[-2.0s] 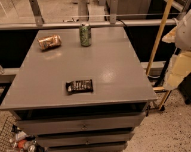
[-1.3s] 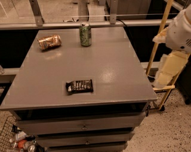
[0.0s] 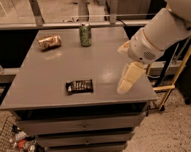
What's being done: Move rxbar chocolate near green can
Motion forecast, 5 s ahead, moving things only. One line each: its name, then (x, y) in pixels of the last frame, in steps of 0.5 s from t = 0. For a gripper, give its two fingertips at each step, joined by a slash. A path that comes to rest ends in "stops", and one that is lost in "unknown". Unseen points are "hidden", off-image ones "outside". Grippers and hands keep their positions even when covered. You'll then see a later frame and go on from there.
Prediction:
black chocolate rxbar: (79, 87) (79, 87) (79, 87) (79, 87) (79, 87) (79, 87) (79, 87) (81, 85) (85, 83) (97, 77) (101, 72)
robot gripper: (121, 92)/(118, 51) (108, 92)/(107, 54) (96, 94)/(95, 58) (85, 96)/(85, 61) (82, 97)/(83, 63) (82, 95)/(83, 67) (81, 90)/(82, 76) (82, 88)/(83, 76) (88, 83)/(89, 75) (99, 70)/(99, 68) (103, 65)/(103, 63)

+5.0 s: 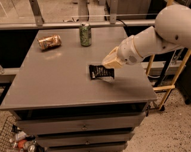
black chocolate rxbar: (101, 72) (102, 65) (104, 62) stops
robot gripper: (103, 65)/(103, 63) (102, 55)/(102, 53) (100, 47)/(99, 45) (99, 43)/(98, 41) (102, 46)/(101, 44) (104, 51)/(105, 43) (105, 62)/(110, 37) (106, 67)/(110, 39) (106, 71)/(109, 45) (104, 70)/(106, 54) (103, 68)/(105, 56)

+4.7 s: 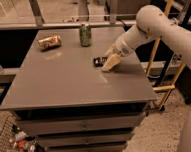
black chocolate rxbar: (105, 62) (104, 63) (104, 59) (104, 49) (102, 45) (100, 44) (98, 45) (96, 46) (95, 47) stops
robot gripper: (104, 70)/(105, 55) (103, 68)/(105, 56) (103, 63)/(105, 53) (103, 54)/(105, 42) (101, 50)/(103, 37) (99, 49)/(100, 37) (97, 49)/(98, 38) (95, 50)/(97, 40) (94, 51)/(96, 41) (94, 50)/(95, 41) (94, 54)/(96, 36)

